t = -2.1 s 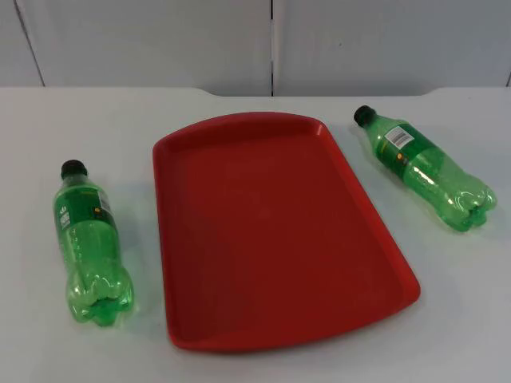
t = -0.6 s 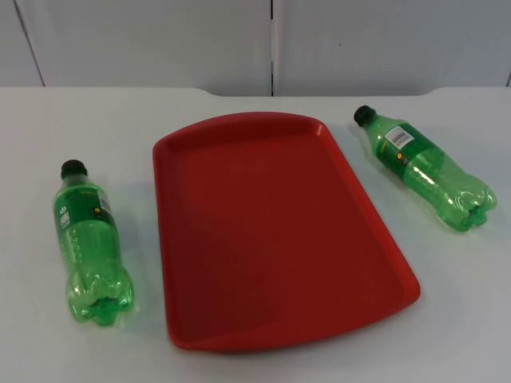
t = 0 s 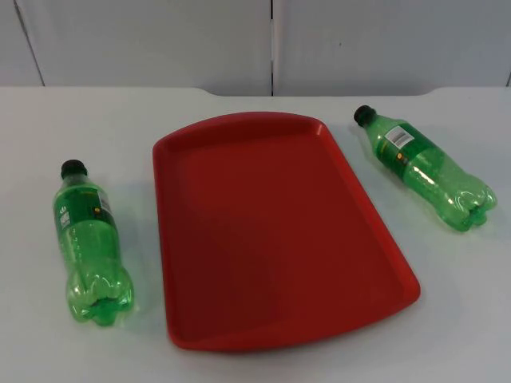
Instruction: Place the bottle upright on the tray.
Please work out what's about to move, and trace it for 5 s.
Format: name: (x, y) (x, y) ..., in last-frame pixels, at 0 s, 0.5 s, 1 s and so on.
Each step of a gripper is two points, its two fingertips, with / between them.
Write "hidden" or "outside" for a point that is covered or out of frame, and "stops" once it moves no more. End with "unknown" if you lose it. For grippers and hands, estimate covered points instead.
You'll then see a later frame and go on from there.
green plastic bottle: (90, 243) (90, 243) (90, 243) (90, 243) (90, 243) (90, 243) (90, 243) (90, 243) (91, 242) (101, 223) (114, 182)
robot's left gripper: outside outside outside/(31, 5) outside/(83, 95) (5, 162)/(89, 143) (34, 190)/(110, 172) (44, 217)/(116, 200) (50, 240)/(121, 220) (63, 236)/(113, 222) (72, 235)/(115, 222) (80, 171)/(124, 156)

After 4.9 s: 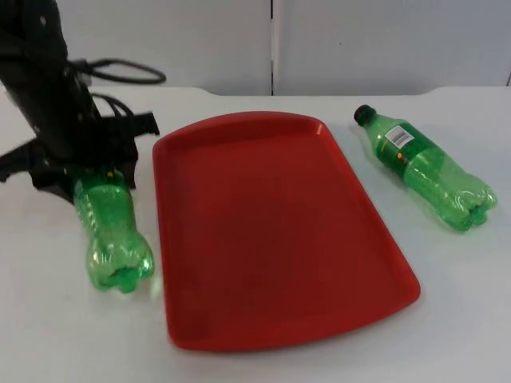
green plastic bottle: (109, 209) (129, 109) (150, 8) (191, 4) (225, 30) (247, 75) (256, 99) stops
robot's left gripper: (83, 196)/(126, 181) (82, 31)/(126, 12) outside outside outside (238, 31)/(274, 44) (254, 69)/(286, 85) (258, 71)/(290, 88) (251, 80)/(302, 107) (251, 82)/(302, 108) (250, 84)/(301, 111)

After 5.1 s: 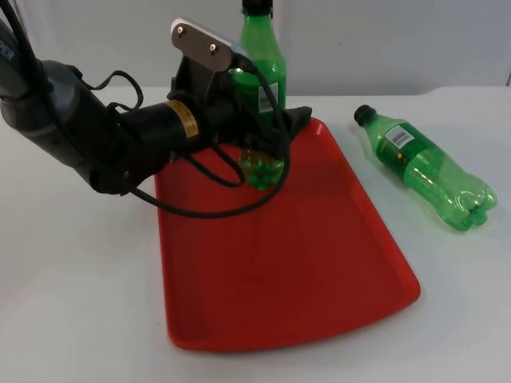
robot's left gripper: (249, 87)/(300, 113) (237, 104)/(288, 127) (219, 132)/(270, 154) (168, 147)/(225, 173) (102, 101)/(174, 125) outside/(86, 39) outside outside outside stops

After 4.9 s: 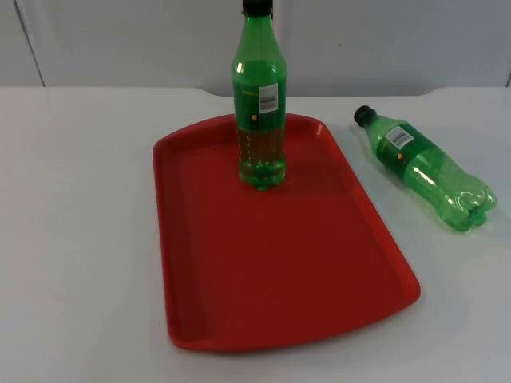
robot's right gripper: outside outside outside outside outside outside outside outside outside (426, 37)/(484, 31) (386, 108)/(441, 98)

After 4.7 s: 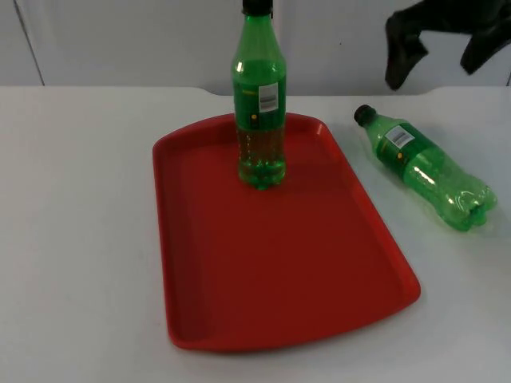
green plastic bottle: (426, 169) (426, 169) (426, 169) (426, 169) (426, 169) (426, 169) (428, 168) (445, 88) (459, 24) hidden hidden
robot's right gripper: (403, 75)/(460, 64) (382, 128)/(435, 118) (372, 145)/(423, 134) (371, 165)/(421, 154) (375, 164)/(423, 152) (376, 169)/(424, 157) (387, 167)/(413, 160) (390, 131)/(417, 124) outside outside outside

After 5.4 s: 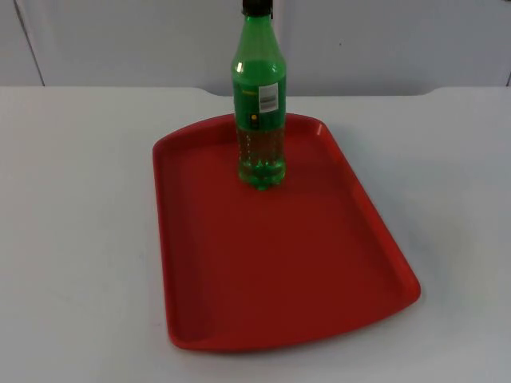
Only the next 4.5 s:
green plastic bottle: hidden (506, 56) hidden hidden (487, 24) (394, 63) (304, 91) (259, 110) (243, 121) (253, 150)
robot's right gripper: outside outside outside outside outside outside (262, 62)/(302, 36) (208, 88)/(245, 64) (209, 125)/(241, 103) (219, 150)/(249, 130)

